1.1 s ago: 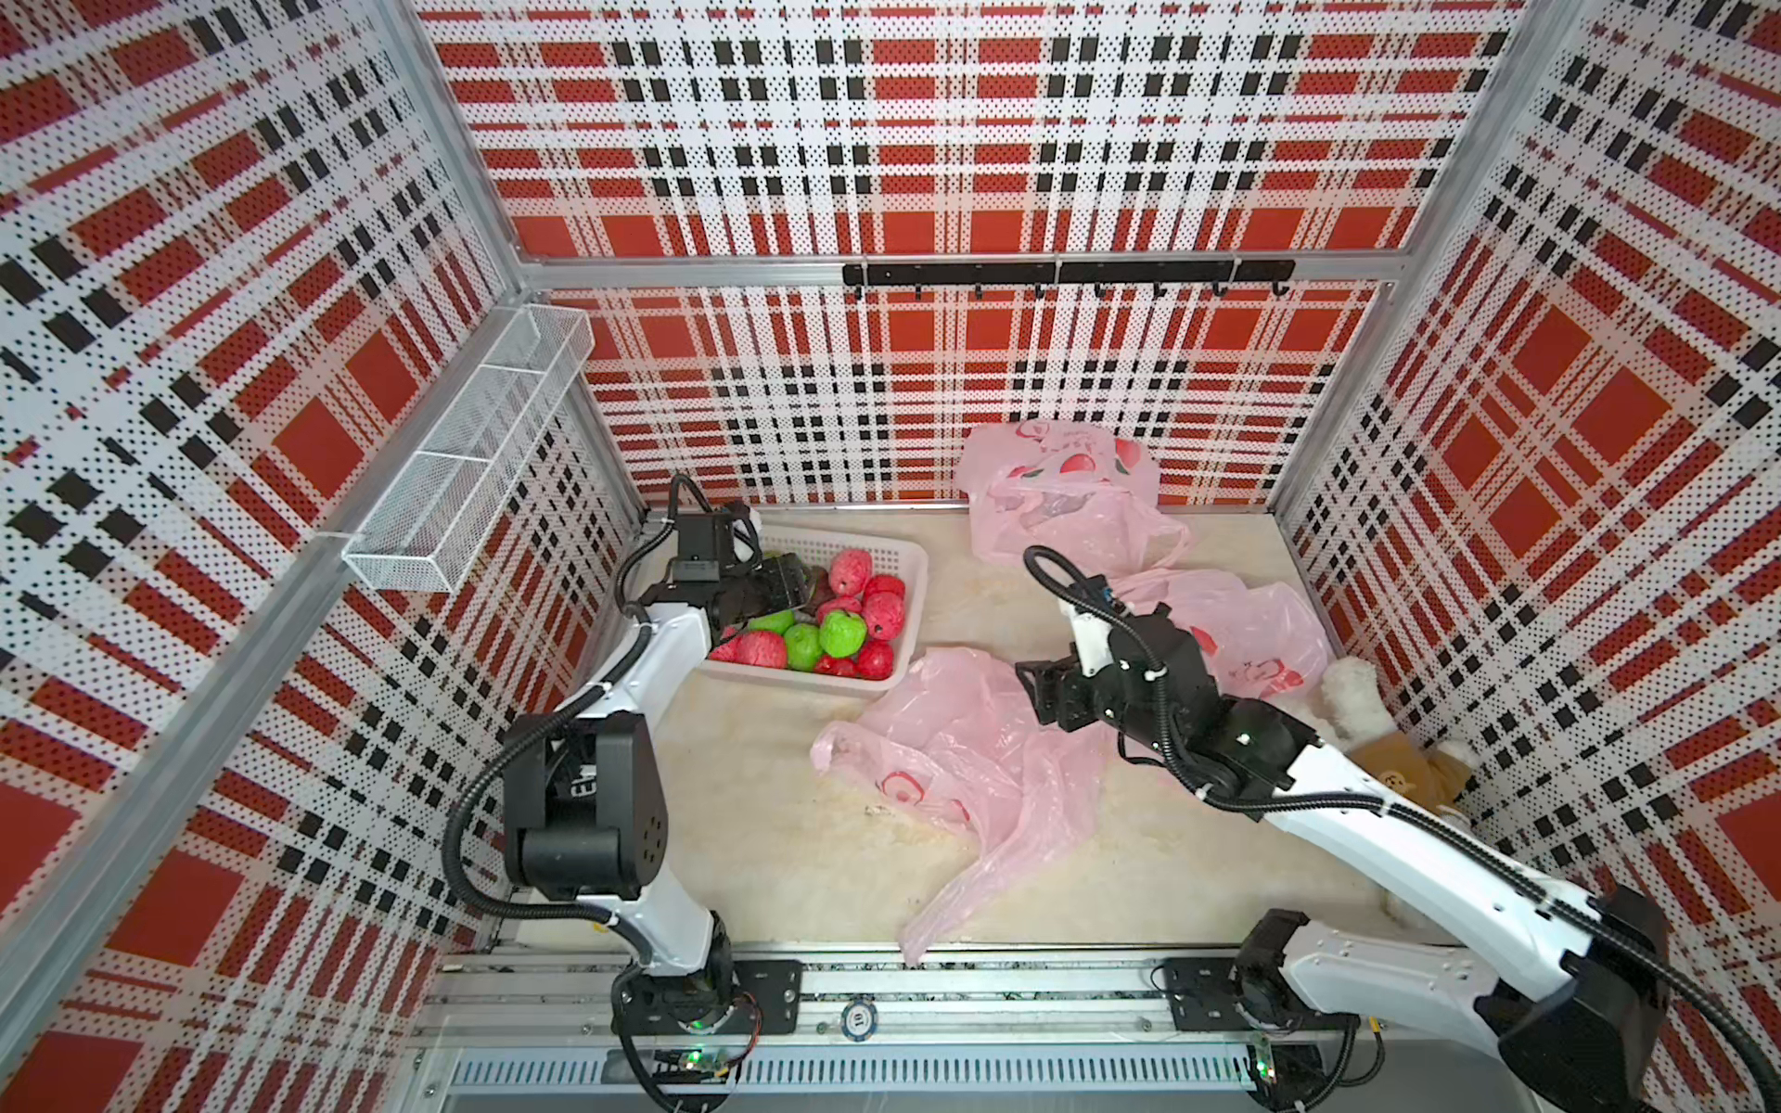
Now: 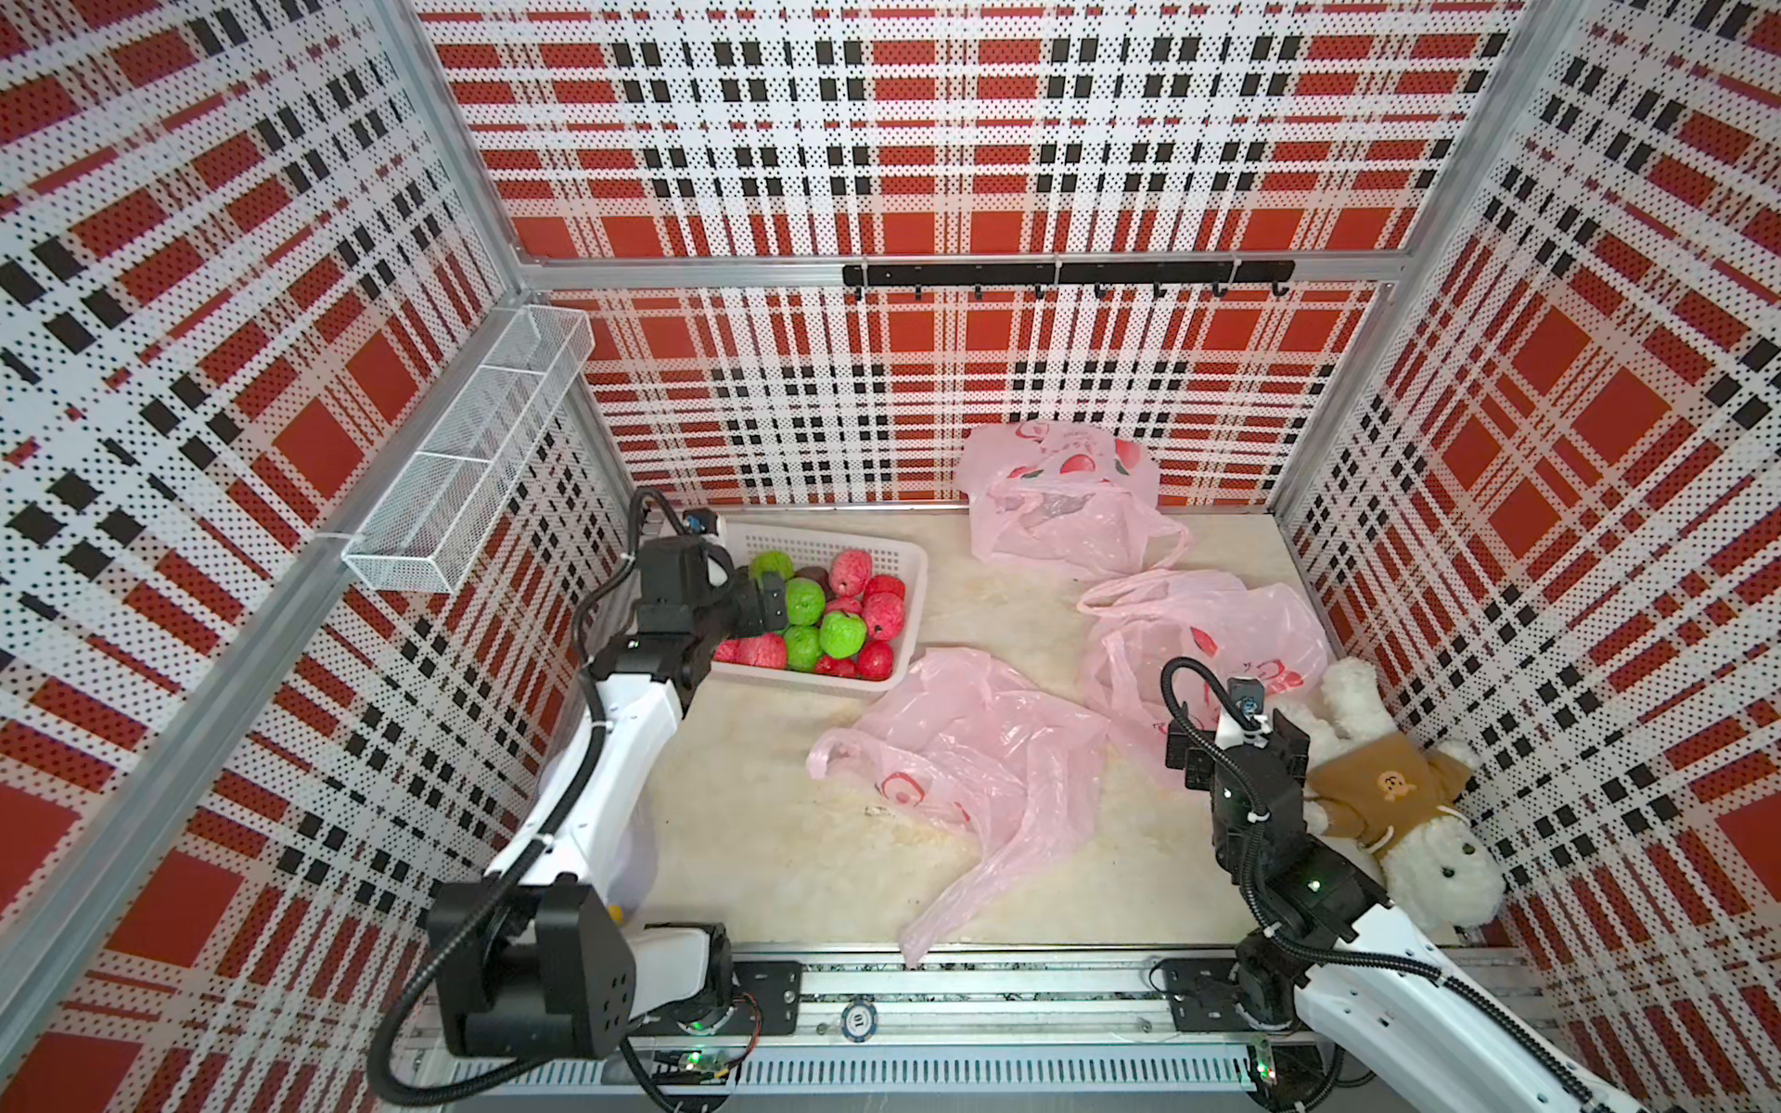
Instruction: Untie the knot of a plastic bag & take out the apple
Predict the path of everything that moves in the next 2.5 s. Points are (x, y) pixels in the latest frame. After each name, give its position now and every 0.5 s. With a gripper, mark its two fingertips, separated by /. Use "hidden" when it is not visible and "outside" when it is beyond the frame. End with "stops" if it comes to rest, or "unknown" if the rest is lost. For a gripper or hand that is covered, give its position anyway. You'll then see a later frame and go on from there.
robot's left gripper: (709, 594)/(780, 587) (703, 658)/(774, 649) (713, 641)/(783, 635) stops
robot's right gripper: (1186, 705)/(1269, 711) (1187, 691)/(1263, 699) (1189, 670)/(1261, 678) (1164, 672)/(1232, 673) (1160, 637)/(1227, 638) (1159, 645)/(1225, 645)

